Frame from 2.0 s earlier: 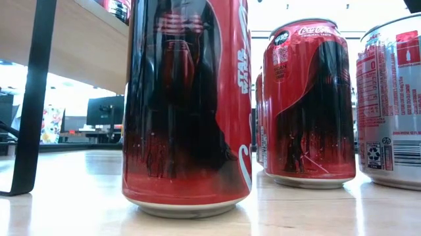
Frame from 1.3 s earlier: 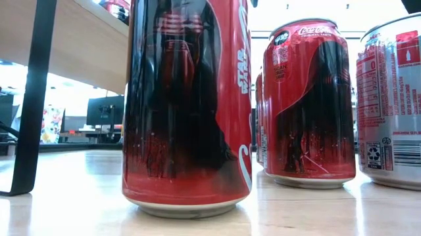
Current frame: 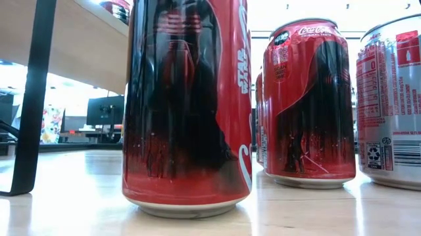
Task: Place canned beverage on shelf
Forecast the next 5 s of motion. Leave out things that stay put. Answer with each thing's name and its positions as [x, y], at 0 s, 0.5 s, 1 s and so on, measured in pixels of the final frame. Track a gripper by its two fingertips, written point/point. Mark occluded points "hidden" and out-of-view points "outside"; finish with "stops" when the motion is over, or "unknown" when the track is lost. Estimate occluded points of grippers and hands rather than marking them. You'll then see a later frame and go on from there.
red Coca-Cola can: [284, 117] [284, 117] [284, 117] [284, 117] [284, 117] [284, 117] [284, 117] [256, 128] [227, 139] [189, 139] [151, 140]
black robot gripper: outside outside outside [220, 59]/[210, 72] [240, 66]/[230, 82] [289, 56]/[276, 75] [303, 62]/[286, 79] [303, 72]/[285, 85] [303, 82]/[283, 92] [268, 91]/[251, 99] [234, 100]/[220, 107]

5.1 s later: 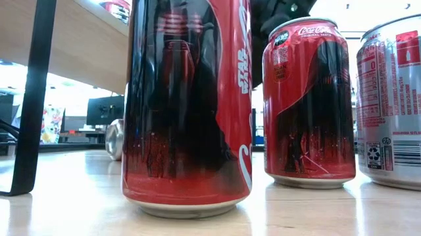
red Coca-Cola can: [143, 140] [129, 140] [117, 140] [109, 140] [103, 140] [99, 140] [98, 140] [98, 140] [98, 140] [101, 140] [105, 139]
black robot gripper: [227, 102]/[214, 108] [201, 95]/[193, 101] [182, 86]/[175, 95] [169, 82]/[166, 92] [154, 79]/[154, 89] [101, 90]/[117, 88] [90, 104]/[102, 100] [91, 117]/[93, 115] [91, 130]/[86, 129] [92, 139]/[86, 136] [94, 145]/[87, 141]

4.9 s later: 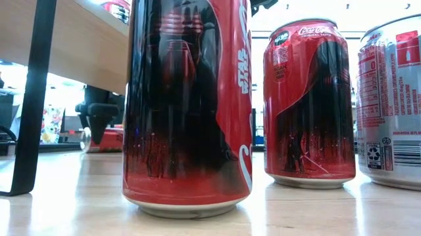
red Coca-Cola can: [107, 140] [99, 138] [102, 122] hidden hidden hidden hidden hidden hidden hidden hidden
black robot gripper: [97, 145]/[89, 141] [87, 144]/[83, 140] [91, 128]/[81, 124] [95, 83]/[84, 82] outside outside outside outside outside outside outside

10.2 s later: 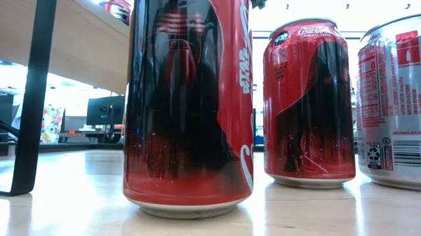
red Star Wars Coca-Cola can: [309, 104] [309, 104] [309, 104] [309, 104] [309, 104] [309, 104] [309, 104] [294, 110] [287, 112] [282, 113] [280, 113]
black robot gripper: outside outside outside outside outside [246, 26]/[214, 43] [293, 33]/[251, 57] [286, 67]/[267, 78] [285, 71]/[259, 76] [289, 66]/[247, 69] [300, 75]/[252, 76]

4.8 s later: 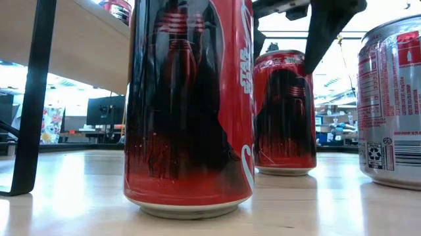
red Star Wars Coca-Cola can: [282, 113] [276, 113] [271, 113] [269, 113] [262, 113] [261, 113] [258, 107] [250, 47] hidden hidden hidden
black robot gripper: [307, 73]/[249, 73] [289, 78]/[257, 80] [287, 75]/[248, 78] [278, 72]/[248, 74] [250, 72]/[263, 79] [251, 82]/[263, 86] [259, 98]/[253, 98] [251, 41]/[243, 45] outside outside outside

